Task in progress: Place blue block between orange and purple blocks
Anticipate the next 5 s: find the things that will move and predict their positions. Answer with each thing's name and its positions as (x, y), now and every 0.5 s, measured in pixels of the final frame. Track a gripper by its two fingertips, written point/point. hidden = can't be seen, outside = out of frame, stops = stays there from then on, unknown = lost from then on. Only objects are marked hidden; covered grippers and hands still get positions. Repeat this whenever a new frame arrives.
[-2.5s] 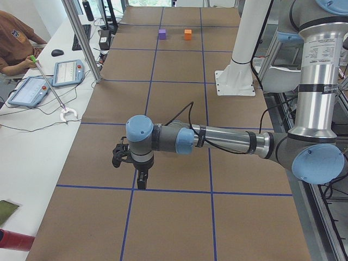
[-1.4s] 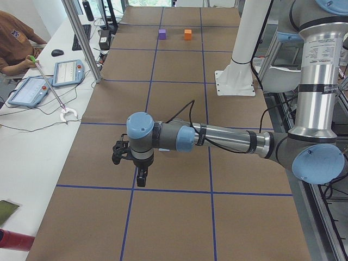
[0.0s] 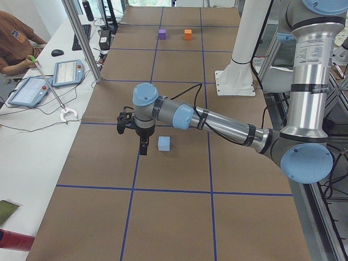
light blue block: (164, 144) (164, 144) (164, 144) (164, 144) (164, 144) (164, 144) (164, 136) (164, 121) (159, 86) (161, 77) (165, 76)
robot's left gripper: (143, 155)/(146, 138) (156, 140)/(156, 125) (163, 141)/(163, 128) (165, 145)/(166, 132) (165, 149)/(166, 137) (165, 151)/(167, 139) (165, 150)/(166, 142) (165, 128)/(166, 121) (161, 90)/(161, 83) (162, 77)/(162, 71) (167, 82)/(168, 78)
robot's right gripper: (174, 6)/(175, 3) (174, 6)/(175, 3) (174, 7)/(175, 3) (174, 7)/(175, 3) (174, 7)/(175, 3) (174, 7)/(175, 3) (174, 7)/(175, 3) (174, 7)/(174, 4) (172, 8)/(173, 5) (169, 10)/(169, 7) (162, 12)/(163, 9)

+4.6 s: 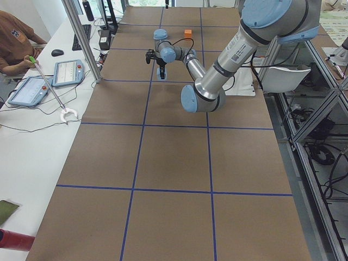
light blue block: (162, 74) (165, 77) (169, 79) (169, 79) hidden hidden hidden hidden hidden hidden (165, 28)
robot's left gripper: (163, 79)/(163, 74) (168, 83)/(169, 78) (165, 80)/(166, 71) (150, 77)/(150, 66) (141, 93)/(143, 82) (136, 112)/(141, 100) (136, 118)/(140, 106) (136, 119)/(141, 107) (136, 119)/(141, 107) (135, 124)/(141, 112) (133, 139)/(141, 126)
robot's right gripper: (167, 10)/(168, 7) (161, 13)/(162, 10) (157, 9)/(159, 6) (162, 20)/(164, 15) (165, 50)/(167, 44) (166, 72)/(167, 64) (168, 77)/(168, 70) (169, 82)/(169, 75) (170, 80)/(170, 76) (167, 51)/(168, 47) (164, 23)/(164, 20)

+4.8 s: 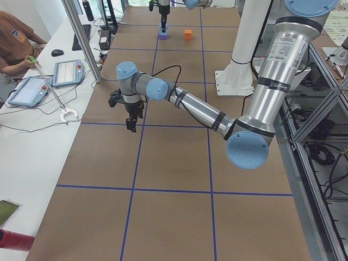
light blue block: (164, 29) (167, 27) (171, 25) (174, 25) (175, 30) (175, 34) stops
robot's left gripper: (134, 132)/(141, 119) (133, 144)/(141, 130) (133, 146)/(141, 132) (133, 147)/(141, 133) (133, 147)/(141, 134) (133, 148)/(141, 134) (133, 148)/(141, 135) (133, 149)/(141, 135) (132, 148)/(140, 134) (126, 166)/(136, 151) (135, 200)/(145, 181)
robot's right gripper: (164, 33)/(164, 29) (167, 20)/(167, 16) (172, 23)/(172, 20) (175, 30)/(175, 26) (176, 34)/(176, 31) (176, 37)/(176, 33) (176, 38)/(176, 34) (175, 37)/(175, 32) (170, 26)/(170, 21) (169, 7)/(169, 2) outside

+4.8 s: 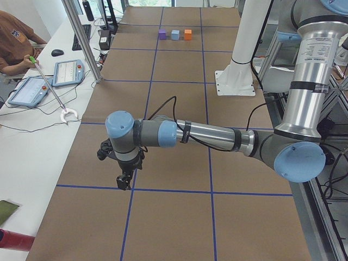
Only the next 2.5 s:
robot's left gripper: (129, 189)/(140, 170) (138, 208)/(147, 187) (136, 194)/(143, 175) (140, 194)/(146, 175) stops

